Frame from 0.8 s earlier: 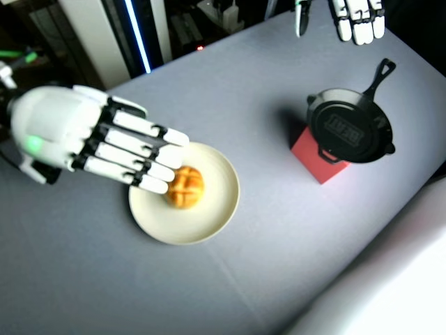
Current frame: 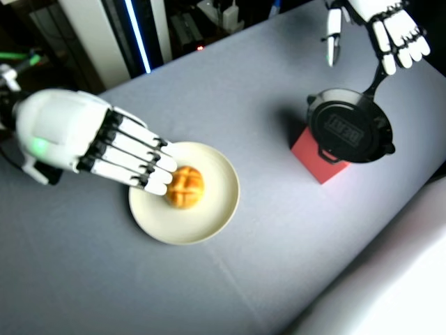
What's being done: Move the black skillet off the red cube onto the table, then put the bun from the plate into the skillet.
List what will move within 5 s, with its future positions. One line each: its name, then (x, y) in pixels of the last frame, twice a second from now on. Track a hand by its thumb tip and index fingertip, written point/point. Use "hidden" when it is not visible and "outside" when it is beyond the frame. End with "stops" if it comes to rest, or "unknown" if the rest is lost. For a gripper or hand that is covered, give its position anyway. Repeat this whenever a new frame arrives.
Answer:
black skillet: (351, 121) (351, 121) (351, 121) (351, 122) (352, 117) (355, 110) (333, 89) (280, 66) (255, 64) (253, 87) (261, 101)
right robot hand: (332, 65)/(391, 73) (347, 89)/(406, 108) (348, 96)/(385, 116) (355, 94)/(381, 107) (355, 86)/(378, 94) (355, 75)/(376, 81) (342, 57)/(362, 67) (313, 44)/(324, 55) (295, 45)/(301, 56) (289, 59)/(293, 72) (287, 66)/(298, 77)

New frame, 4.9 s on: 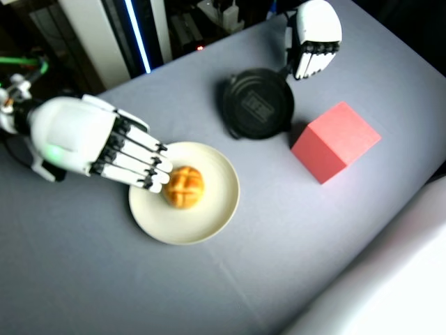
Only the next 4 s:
black skillet: (261, 100) (262, 107) (262, 114) stops
golden bun: (184, 187) (184, 187) (184, 187) (184, 187) (181, 185) (202, 150) (240, 113) (259, 111) (254, 117)
left robot hand: (148, 130)/(171, 151) (150, 131)/(177, 153) (153, 133)/(182, 154) (168, 154)/(203, 172) (171, 169)/(204, 188) (189, 139)/(223, 146) (226, 105)/(263, 98) (252, 96)/(296, 87) (256, 91)/(312, 80)
right robot hand: (289, 67)/(298, 77) (283, 60)/(302, 74) (277, 53)/(307, 70) (277, 40)/(325, 45) (279, 32)/(336, 28) (278, 30)/(333, 28) (276, 27)/(332, 29) stops

